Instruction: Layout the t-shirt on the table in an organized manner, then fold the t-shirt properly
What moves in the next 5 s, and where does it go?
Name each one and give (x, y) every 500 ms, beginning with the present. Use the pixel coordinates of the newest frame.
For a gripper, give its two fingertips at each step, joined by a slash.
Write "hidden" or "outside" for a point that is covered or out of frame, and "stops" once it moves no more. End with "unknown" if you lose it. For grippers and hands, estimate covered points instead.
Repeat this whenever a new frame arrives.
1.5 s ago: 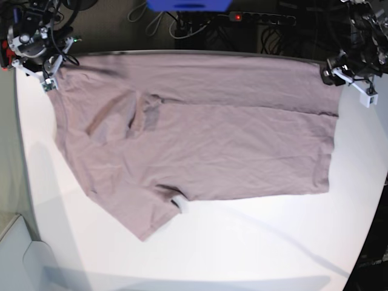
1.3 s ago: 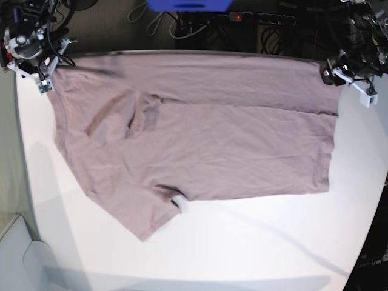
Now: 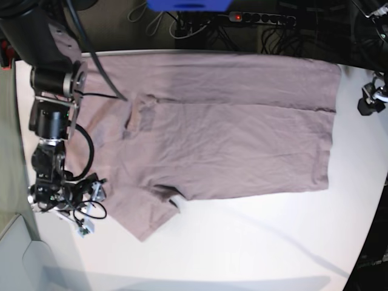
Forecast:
mauve t-shirt: (189, 132) (189, 132) (189, 132) (189, 132) (189, 132) (189, 132) (189, 132) (188, 131) (188, 131) (187, 130) (185, 124)
robot's left gripper: (378, 104)/(362, 113) (377, 98)/(360, 108) (376, 98)/(359, 108) (376, 97)/(359, 107) (377, 101)/(360, 111) (362, 164)/(342, 173) (334, 175)/(312, 181) (318, 181)/(296, 181) (312, 180)/(310, 180) (306, 175)/(305, 175) (313, 174)/(312, 174)
robot's right gripper: (102, 195)/(83, 203) (115, 203)/(96, 209) (95, 212)/(76, 213) (101, 194)/(82, 194) (96, 195)/(95, 195) (95, 194)/(94, 194) (92, 192)/(91, 192) (91, 192)/(90, 192) (91, 192)/(90, 192) (85, 190)/(84, 190) (79, 182)/(77, 182)

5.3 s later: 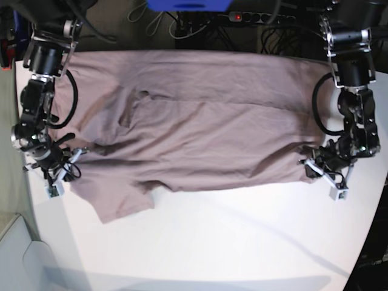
mauve t-shirt: (184, 122) (184, 116) (183, 108) (180, 97) (179, 92) (179, 89) (178, 86) stops
robot's left gripper: (308, 174)/(307, 174) (324, 172)/(323, 172) (327, 158)/(326, 158) (329, 136)/(328, 137) (331, 117)/(330, 117) (333, 112)/(332, 112) (332, 113)/(332, 113) (323, 108)/(322, 108) (326, 105)/(318, 107) stops
robot's right gripper: (73, 179)/(72, 180) (61, 168)/(60, 169) (52, 148)/(51, 148) (61, 117)/(59, 117) (63, 111)/(62, 112) (61, 106)/(60, 107) (57, 102)/(56, 103) (63, 87)/(62, 87) (68, 82)/(53, 87) (56, 89)/(39, 95) (43, 117)/(25, 123)

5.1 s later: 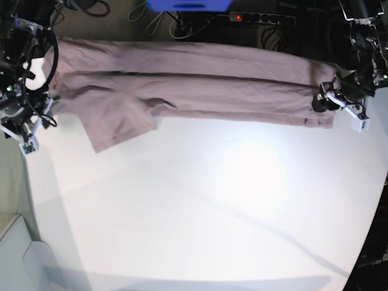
mauve t-shirt: (181, 85) (181, 85) (182, 85) (182, 85) (183, 84) (186, 83) (187, 82) (187, 82) (185, 91) (183, 101) (184, 105)
robot's left gripper: (328, 105)/(315, 107) (328, 105)/(315, 107) (326, 105)/(313, 107) (326, 105)/(313, 107) (326, 105)/(313, 107) (326, 105)/(313, 107) (326, 105)/(313, 107) (325, 105)/(313, 107) (323, 106)/(310, 108) (317, 113)/(304, 116) (323, 109)/(309, 113)
robot's right gripper: (48, 126)/(30, 132) (90, 143)/(74, 153) (108, 147)/(92, 156) (104, 152)/(103, 152) (88, 142)/(87, 143) (68, 118)/(67, 118) (59, 94)/(58, 95) (69, 86)/(68, 87) (73, 97)/(72, 98) (72, 123)/(71, 123) (73, 124)/(72, 124)

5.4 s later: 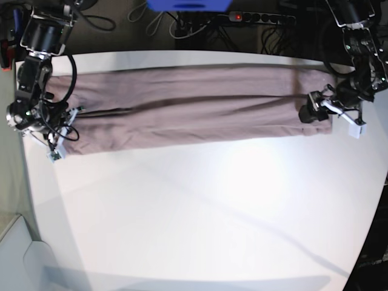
mauve t-shirt: (184, 106) (184, 106) (183, 105) (182, 105) (182, 107) (181, 108) (177, 109) (158, 110) (147, 110) stops
robot's left gripper: (327, 110)/(303, 117) (333, 103)/(309, 111) (341, 104)/(316, 111) (328, 103)/(303, 110) (322, 104)/(304, 108) (310, 102)/(307, 103) (307, 124)/(305, 124) (244, 124)/(242, 125) (179, 116)/(177, 117) (185, 134)/(182, 135) (170, 129)/(167, 129)

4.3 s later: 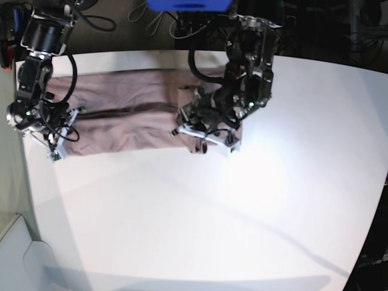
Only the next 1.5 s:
robot's left gripper: (185, 126)/(183, 128) (169, 127)/(166, 127) (156, 119)/(154, 119) (156, 122)/(154, 122)

